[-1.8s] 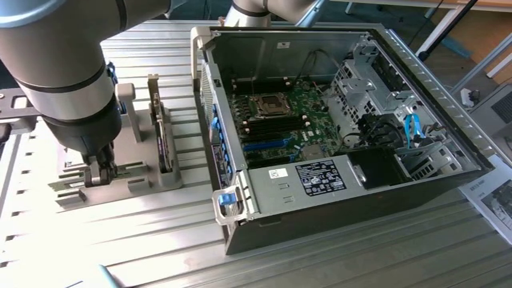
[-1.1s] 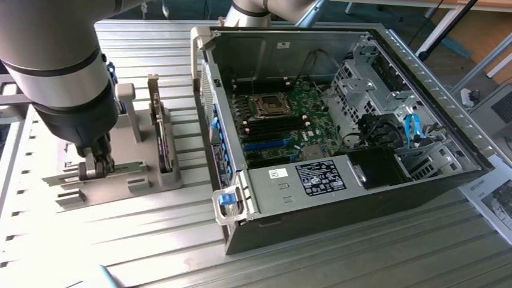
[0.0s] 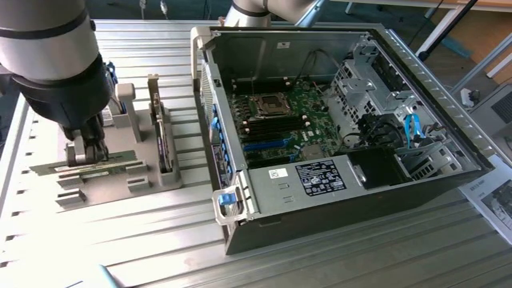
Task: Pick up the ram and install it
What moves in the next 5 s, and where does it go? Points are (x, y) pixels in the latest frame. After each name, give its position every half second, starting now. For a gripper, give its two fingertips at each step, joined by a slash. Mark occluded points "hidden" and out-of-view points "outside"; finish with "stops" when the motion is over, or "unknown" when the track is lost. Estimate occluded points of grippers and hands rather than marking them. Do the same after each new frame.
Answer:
green RAM stick: (84, 162) (78, 155) (72, 148) (66, 140) (62, 135) (58, 130) (59, 129) (61, 128) (63, 126) (64, 125) (69, 123)
black robot gripper: (92, 162)/(92, 158) (87, 154)/(87, 150) (84, 146)/(84, 142) (83, 138)/(83, 134) (80, 132)/(80, 128) (77, 126)/(78, 122) (79, 125)/(79, 121) (81, 123)/(81, 119) (83, 121)/(83, 117) (85, 120)/(85, 116) (89, 119)/(89, 115)

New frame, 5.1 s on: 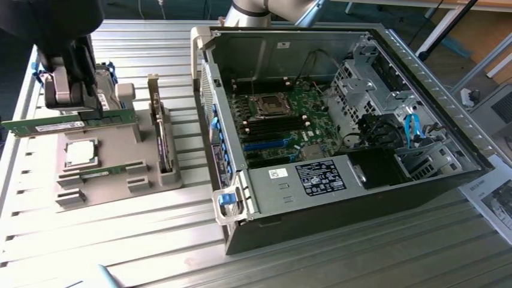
green RAM stick: (70, 123) (86, 121) (103, 120) (125, 118) (161, 115) (186, 113) (202, 111) (218, 110) (235, 108) (251, 107) (268, 105)
black robot gripper: (90, 118)/(90, 114) (106, 117)/(106, 113) (122, 116)/(122, 112) (144, 114)/(144, 110) (179, 111)/(179, 107) (202, 109)/(202, 105) (218, 107)/(217, 103) (234, 106)/(233, 102) (250, 105)/(248, 101) (266, 103)/(264, 99) (281, 102)/(279, 98)

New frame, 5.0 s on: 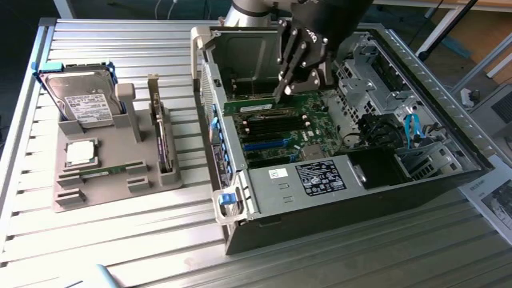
green RAM stick: (268, 105) (284, 104) (298, 103) (310, 102) (318, 101) (324, 100) (325, 100) (325, 100) (327, 100) stops
black robot gripper: (281, 102)/(279, 98) (299, 100)/(297, 96) (314, 99)/(312, 95) (326, 98)/(325, 94) (334, 98)/(332, 94) (340, 97)/(338, 93) (340, 97)/(338, 93) (341, 97)/(339, 93) (342, 97)/(340, 93) stops

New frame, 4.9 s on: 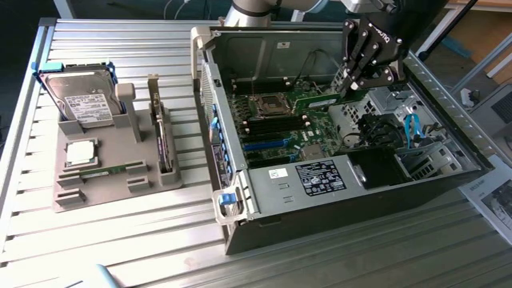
green RAM stick: (330, 101) (330, 101) (329, 99) (328, 97) (328, 95) (328, 94) (329, 92) (329, 90) (328, 88) (326, 86) (324, 84)
black robot gripper: (345, 96)/(342, 93) (345, 96)/(342, 93) (344, 95)/(342, 92) (343, 93)/(341, 90) (343, 91)/(341, 88) (343, 90)/(341, 87) (343, 88)/(341, 85) (343, 87)/(341, 84) (342, 85)/(340, 82) (340, 83)/(337, 80) (338, 81)/(335, 78)

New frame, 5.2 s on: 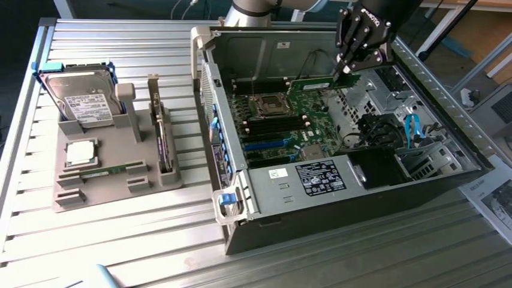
green RAM stick: (323, 83) (319, 82) (315, 82) (313, 82) (311, 83) (310, 83) (310, 83) (310, 83) (308, 81) (306, 80) (302, 86)
black robot gripper: (337, 80)/(334, 77) (332, 79)/(330, 75) (328, 79)/(326, 76) (326, 80)/(323, 76) (324, 81)/(321, 77) (323, 81)/(321, 78) (323, 81)/(321, 78) (323, 80)/(320, 77) (321, 78)/(318, 75) (319, 76)/(316, 73) (314, 82)/(312, 79)

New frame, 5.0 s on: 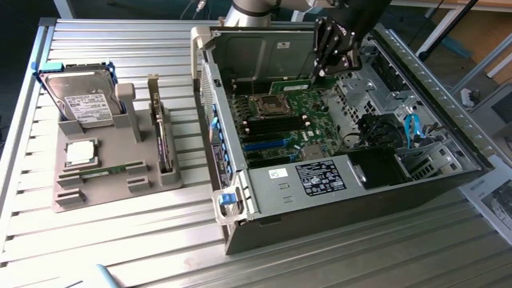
green RAM stick: (302, 86) (301, 88) (299, 91) (298, 94) (296, 94) (294, 94) (293, 94) (290, 98) (288, 101) (286, 104) (285, 106)
black robot gripper: (314, 82)/(312, 79) (313, 86)/(310, 83) (311, 89)/(308, 86) (309, 92)/(306, 89) (307, 92)/(305, 89) (306, 92)/(303, 89) (304, 92)/(302, 89) (301, 96)/(299, 92) (300, 99)/(297, 96) (298, 102)/(295, 99) (296, 104)/(294, 101)

